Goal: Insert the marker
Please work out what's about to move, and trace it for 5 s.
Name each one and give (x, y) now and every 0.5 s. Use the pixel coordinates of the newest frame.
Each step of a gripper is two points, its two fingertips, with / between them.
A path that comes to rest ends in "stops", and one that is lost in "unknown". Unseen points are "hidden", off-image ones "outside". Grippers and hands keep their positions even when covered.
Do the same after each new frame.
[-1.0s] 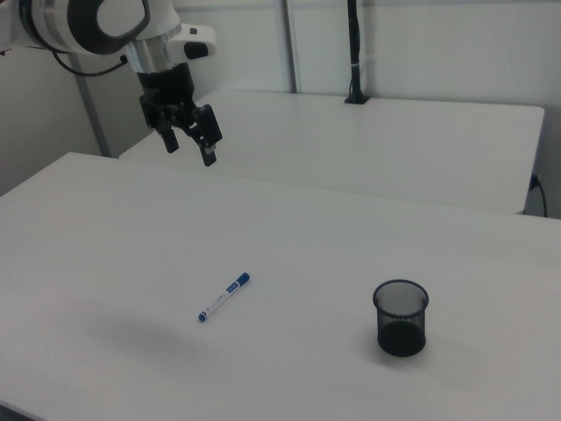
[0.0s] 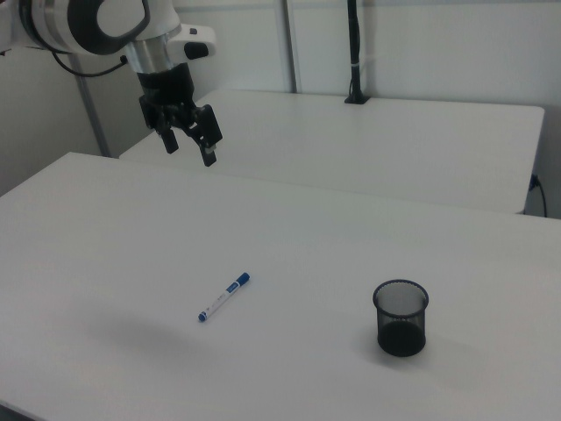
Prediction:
blue and white marker: (224, 297) (224, 297) (224, 297) (224, 297) (228, 294) (252, 269) (277, 244) (312, 234) (364, 251) (408, 269) (407, 295)
gripper: (211, 163)/(176, 152) (223, 181)/(182, 176) (244, 225)/(210, 217) (252, 263)/(223, 255) (252, 286)/(235, 278) (246, 280)/(242, 277) (274, 233)/(269, 230) (353, 200)/(347, 197) (411, 220)/(404, 217) (431, 234)/(423, 232) (431, 251)/(420, 247)

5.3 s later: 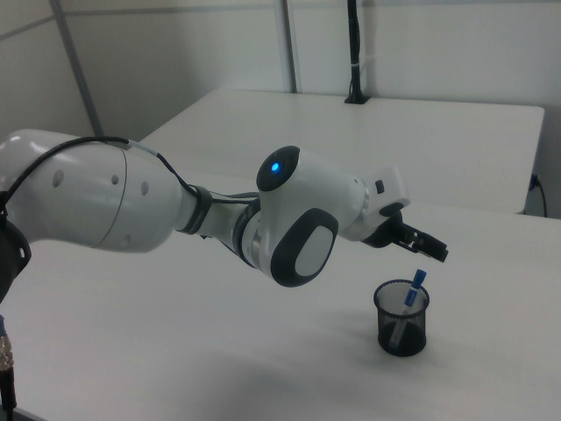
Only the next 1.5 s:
gripper: (444, 255)/(412, 243) (383, 211)/(349, 196) (252, 183)/(223, 169) (213, 179)/(184, 163)

